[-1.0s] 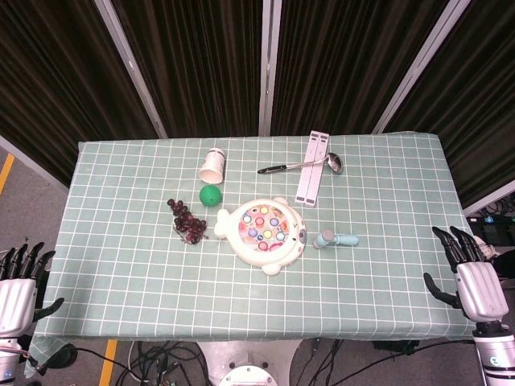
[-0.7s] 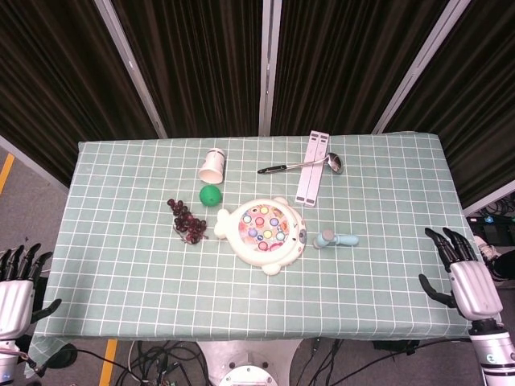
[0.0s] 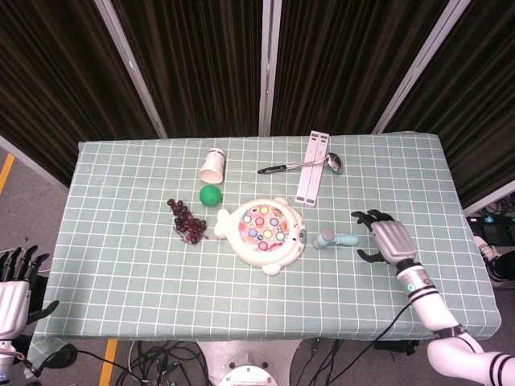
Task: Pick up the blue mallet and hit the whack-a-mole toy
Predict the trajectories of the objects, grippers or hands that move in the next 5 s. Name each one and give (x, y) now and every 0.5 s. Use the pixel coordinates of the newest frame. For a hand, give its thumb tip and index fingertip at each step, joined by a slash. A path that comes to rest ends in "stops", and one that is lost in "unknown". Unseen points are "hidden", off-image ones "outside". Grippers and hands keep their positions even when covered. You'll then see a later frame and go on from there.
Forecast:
light blue toy mallet: (334, 240) (334, 240) (334, 240) (334, 240) (335, 236) (332, 231) (309, 229) (288, 228) (290, 227) (297, 230) (325, 226)
right robot hand: (358, 251)/(352, 214) (338, 245)/(332, 226) (331, 244)/(329, 230) (330, 243)/(329, 231) (331, 240)/(331, 228) (330, 235)/(328, 223) (308, 232)/(303, 220) (288, 231)/(281, 219) (289, 231)/(283, 218) (296, 234)/(290, 221) (322, 230)/(320, 217)

